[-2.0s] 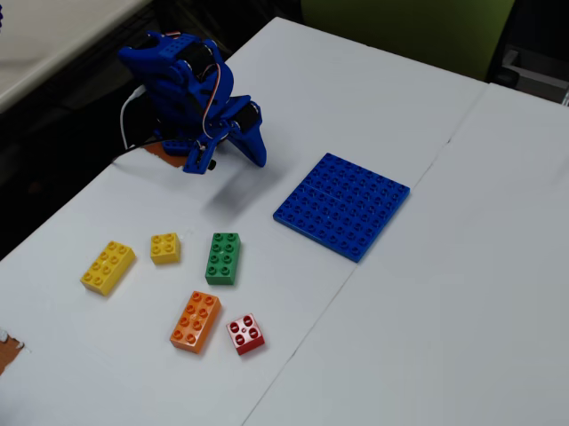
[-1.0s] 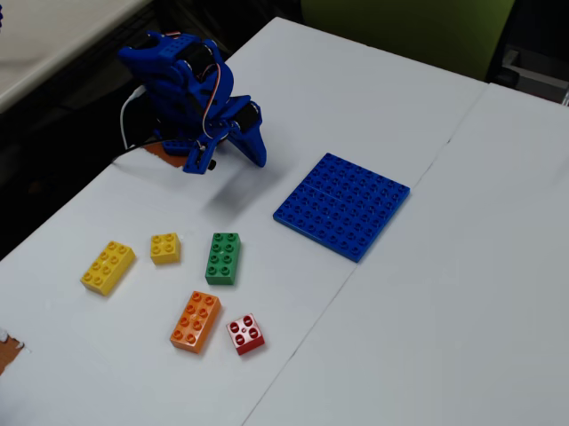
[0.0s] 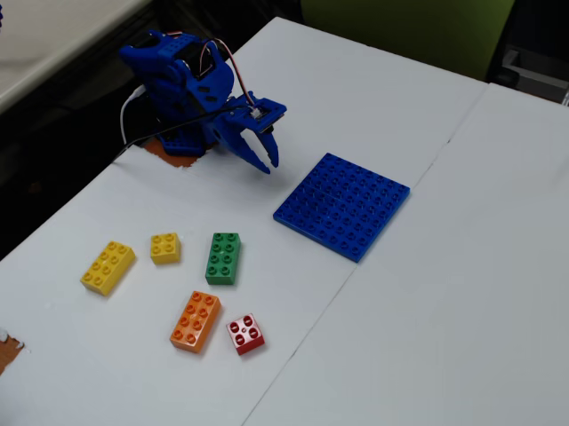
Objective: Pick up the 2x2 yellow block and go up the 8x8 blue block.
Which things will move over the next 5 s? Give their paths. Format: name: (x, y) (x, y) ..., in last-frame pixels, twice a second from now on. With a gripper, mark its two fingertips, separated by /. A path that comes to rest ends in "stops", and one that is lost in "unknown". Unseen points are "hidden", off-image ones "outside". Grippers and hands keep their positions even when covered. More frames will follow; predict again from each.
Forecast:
small yellow 2x2 block: (165, 248) (165, 248) (165, 248) (165, 248) (165, 248) (165, 248) (166, 244) (165, 223) (182, 172) (228, 104) (271, 31)
blue robot gripper: (269, 173)/(276, 167) (226, 174)/(239, 157) (184, 207)/(199, 181) (153, 254)/(166, 220) (160, 265)/(172, 229) (165, 268)/(176, 233) (167, 260)/(177, 229) (166, 239)/(176, 211) (180, 188)/(193, 162) (225, 121)/(241, 95) (264, 52)/(290, 26)

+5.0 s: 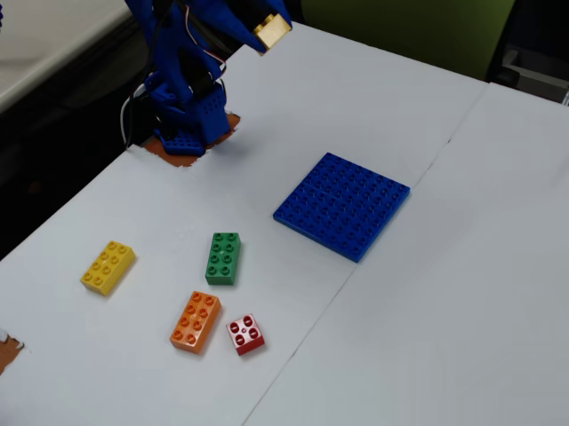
small yellow 2x2 block: (271, 31) (301, 78) (331, 125) (347, 154) (340, 162) stops
blue robot gripper: (264, 52)/(290, 26) (295, 97)/(318, 71) (326, 142)/(345, 117) (343, 170)/(360, 146) (337, 178)/(354, 152) (335, 179)/(352, 154) (336, 178)/(354, 153) stops

